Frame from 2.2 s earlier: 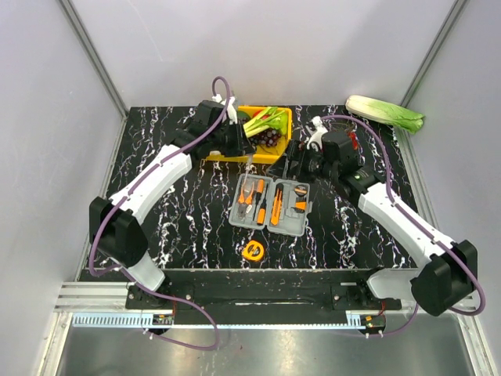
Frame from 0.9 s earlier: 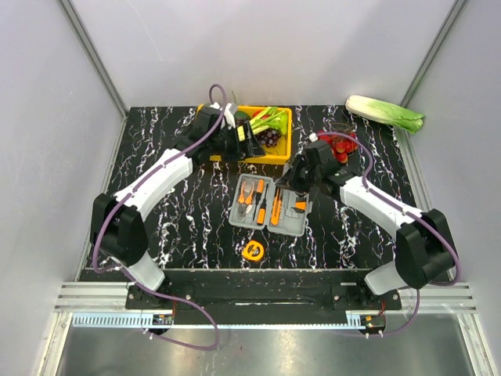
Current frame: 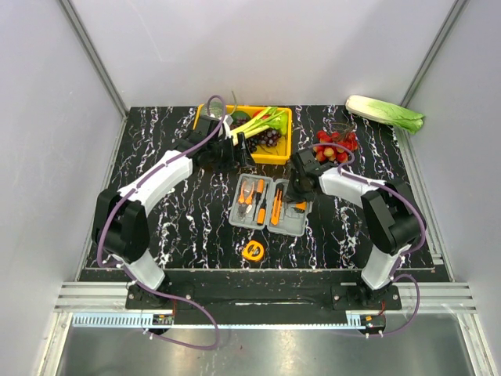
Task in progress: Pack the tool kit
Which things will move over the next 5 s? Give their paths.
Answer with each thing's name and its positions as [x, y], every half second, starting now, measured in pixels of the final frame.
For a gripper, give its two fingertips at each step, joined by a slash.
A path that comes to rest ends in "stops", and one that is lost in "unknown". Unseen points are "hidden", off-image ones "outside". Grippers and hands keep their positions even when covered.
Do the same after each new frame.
robot's left gripper: [236, 169]/[255, 164] [236, 169]/[255, 164] [236, 169]/[255, 164] [236, 169]/[255, 165] [236, 170]/[255, 165] [241, 170]/[256, 166] [283, 179]/[289, 179] [291, 197]/[293, 197] [291, 197]/[292, 197] [291, 197]/[291, 197] [288, 195]/[288, 195]
robot's right gripper: [285, 200]/[287, 201] [287, 197]/[289, 197] [287, 199]/[290, 200] [289, 200]/[291, 200] [287, 204]/[294, 205] [289, 204]/[292, 205] [292, 201]/[296, 202] [290, 209]/[293, 210] [287, 216]/[287, 216] [287, 216]/[287, 216] [280, 214]/[280, 214]

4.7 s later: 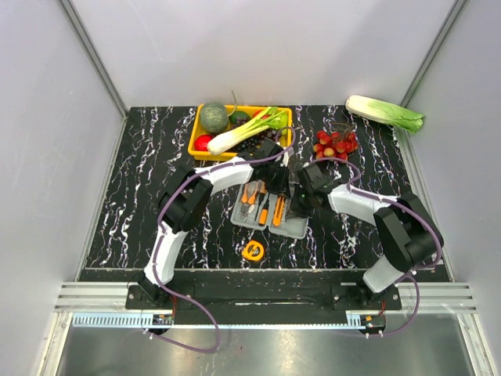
grey tool case: [272, 206] [267, 201] [267, 198] [276, 196] stops
thin clear tester screwdriver: [288, 208] [283, 205] [284, 202] [292, 199] [294, 198] [294, 198] [294, 198] [294, 198] [294, 198] hidden [294, 198]
robot's left gripper: [290, 197]/[291, 197] [286, 193]/[286, 193] [287, 194]/[288, 195] [287, 195]/[290, 195] [285, 192]/[289, 192] [276, 178]/[282, 178] [262, 187]/[267, 186] [258, 185]/[264, 185] [249, 179]/[259, 178] [207, 173]/[233, 169] [181, 171]/[208, 165]
robot's right gripper: [287, 217]/[287, 217] [275, 211]/[275, 211] [281, 208]/[281, 208] [292, 208]/[292, 208] [296, 205]/[296, 205] [294, 189]/[296, 189] [295, 194]/[295, 194] [296, 192]/[296, 192] [294, 178]/[297, 179] [273, 184]/[299, 187] [244, 240]/[271, 238]

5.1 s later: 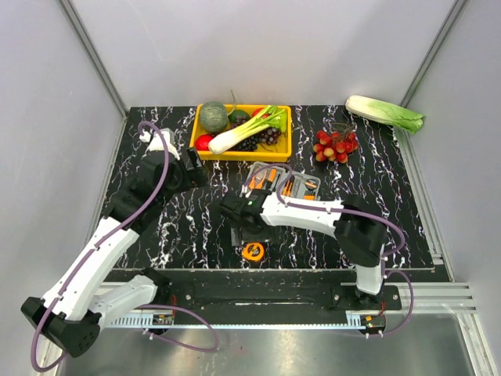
yellow tape measure: [253, 251] [253, 251] [253, 251] [253, 251] [265, 232] [279, 215] [291, 202] [293, 207] [296, 213] [297, 217] [299, 217]
robot's left gripper: [179, 174]/[207, 169] [178, 186]/[206, 181] [180, 188]/[208, 184] [184, 190]/[211, 184] [190, 187]/[217, 182] [196, 188]/[222, 183] [199, 189]/[225, 185] [201, 188]/[226, 183] [201, 187]/[227, 183] [207, 189]/[232, 185] [219, 197]/[240, 196]
robot's right gripper: [242, 245]/[270, 243] [241, 251]/[266, 240] [237, 260]/[256, 243] [248, 259]/[261, 245] [256, 241]/[271, 232] [280, 204]/[297, 202] [282, 203]/[300, 202] [287, 213]/[304, 213] [288, 217]/[311, 218] [287, 211]/[309, 212] [292, 210]/[306, 212]

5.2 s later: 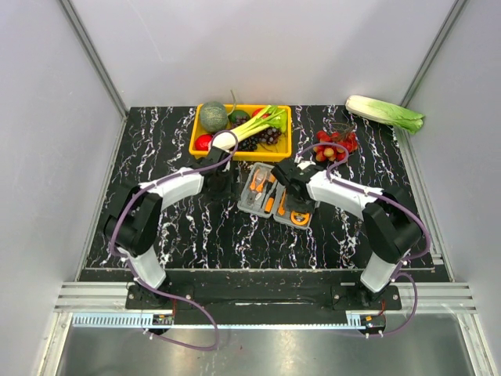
robot's left gripper: [222, 200]/[240, 198] [229, 201]/[241, 199] [231, 202]/[242, 200] [232, 203]/[241, 201] [234, 204]/[240, 203] [234, 205]/[240, 203] [238, 209]/[242, 208] [242, 221]/[246, 219] [233, 220]/[243, 215] [238, 217]/[244, 215] [239, 217]/[244, 215]
robot's right gripper: [293, 210]/[306, 212] [293, 212]/[306, 213] [290, 206]/[305, 206] [288, 208]/[302, 206] [288, 213]/[297, 212] [285, 204]/[301, 202] [290, 212]/[306, 214] [296, 211]/[311, 215] [299, 212]/[309, 214] [299, 215]/[306, 217] [297, 214]/[305, 216]

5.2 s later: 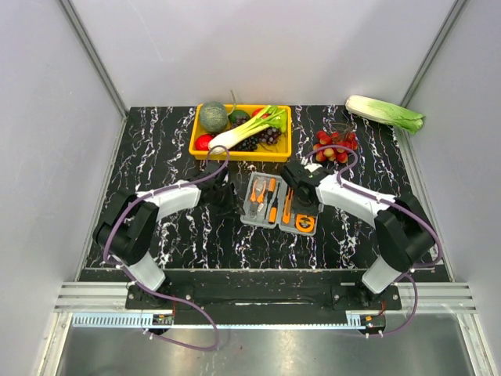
robot's left gripper: [236, 216]/[244, 213] [237, 209]/[245, 206] [235, 206]/[245, 202] stops
robot's right gripper: [298, 213]/[308, 215] [301, 224]/[306, 225] [289, 203]/[294, 205] [286, 207]/[289, 208] [287, 208]/[287, 208] [287, 211]/[287, 211] [285, 206]/[288, 207] [288, 204]/[289, 204] [288, 203]/[289, 204] [288, 204]/[292, 204] [288, 201]/[297, 202]

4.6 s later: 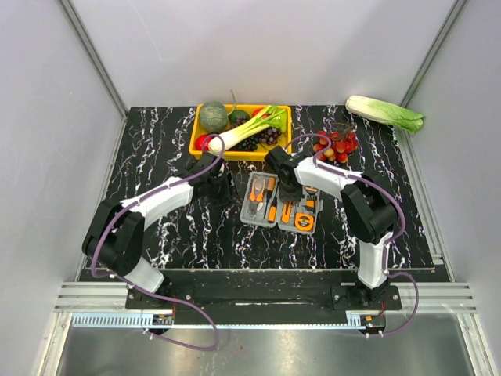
grey tool case: [281, 203] [281, 203] [281, 203] [281, 203] [281, 203] [281, 203] [281, 203] [279, 203] [278, 200] [275, 193] [265, 190]
yellow tape measure: [304, 222] [304, 222] [304, 222] [304, 222] [304, 222] [304, 222] [303, 222] [302, 222] [301, 216] [301, 199] hidden
thin clear tester screwdriver: [296, 202] [296, 202] [296, 202] [296, 202] [296, 202] [296, 202] [295, 202] [294, 202] [292, 198] [286, 186] hidden
robot's left gripper: [232, 206]/[241, 203] [231, 206]/[241, 202] [231, 206]/[240, 202] [231, 206]/[240, 202] [231, 206]/[240, 202] [227, 198]/[237, 195] [196, 169]/[220, 161] [182, 165]/[207, 156] [183, 166]/[208, 156] [194, 182]/[214, 171] [211, 197]/[228, 187]
robot's right gripper: [288, 204]/[293, 204] [287, 200]/[296, 200] [286, 199]/[288, 200] [286, 200]/[286, 200] [286, 202]/[286, 202] [284, 193]/[285, 193] [264, 183]/[275, 183] [233, 215]/[242, 211] [237, 217]/[243, 214] [243, 218]/[243, 218] [237, 213]/[237, 213]

